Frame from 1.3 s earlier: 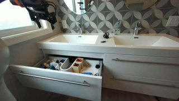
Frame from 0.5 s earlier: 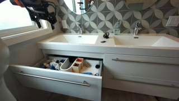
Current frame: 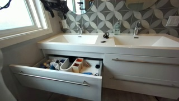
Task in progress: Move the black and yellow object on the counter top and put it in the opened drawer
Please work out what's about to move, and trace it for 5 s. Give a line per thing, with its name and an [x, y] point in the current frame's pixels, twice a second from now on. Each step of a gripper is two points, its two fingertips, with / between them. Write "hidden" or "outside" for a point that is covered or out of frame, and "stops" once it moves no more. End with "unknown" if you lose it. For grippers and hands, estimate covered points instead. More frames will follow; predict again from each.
gripper: [65, 19]/[54, 18] [82, 12]/[72, 12] [94, 18]/[85, 18] [102, 26]/[95, 25] [102, 26]/[95, 25] [105, 27]/[98, 26] [108, 34]/[102, 33] [108, 40]/[102, 38] [108, 40]/[102, 38] [107, 41]/[102, 40] [107, 42]/[101, 41]

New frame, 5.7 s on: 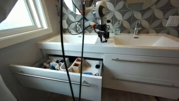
small flat black and yellow packet: [103, 42] [103, 42] [103, 41] [102, 40] [100, 40] [96, 40] [91, 41] [88, 41] [86, 40] [85, 41] [84, 45]
gripper: [106, 42]/[102, 41] [106, 42]/[102, 41] [105, 41]/[103, 41] [104, 40]/[103, 39] [102, 38]/[102, 38] [97, 39]/[97, 39] [91, 42]/[91, 42] [88, 43]/[87, 43] [86, 39]/[86, 39] [85, 37]/[84, 37] [85, 43]/[84, 43]

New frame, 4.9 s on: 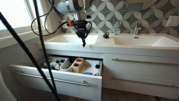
small flat black and yellow packet: [84, 45] [86, 48] [87, 51] [86, 54] [87, 58] [87, 60] [87, 61] [88, 61] [87, 62] [85, 64] [83, 66]
gripper: [84, 42]/[84, 42] [88, 49]/[88, 49] [88, 50]/[88, 50] [87, 52]/[87, 52] [89, 56]/[88, 56] [88, 59]/[88, 59] [89, 61]/[88, 61] [89, 61]/[89, 61] [89, 61]/[89, 61] [86, 63]/[86, 63] [83, 67]/[83, 66]

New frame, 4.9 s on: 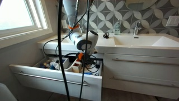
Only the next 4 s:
small flat black and yellow packet: [83, 66] [85, 66] [87, 65] [88, 66] [88, 68] [88, 71] stops
gripper: [83, 66]/[82, 66] [86, 67]/[85, 67] [86, 66]/[86, 66] [87, 67]/[87, 67] [88, 69]/[87, 69] [88, 71]/[84, 67] [86, 69]/[79, 65] [86, 66]/[78, 63] [84, 60]/[76, 59]

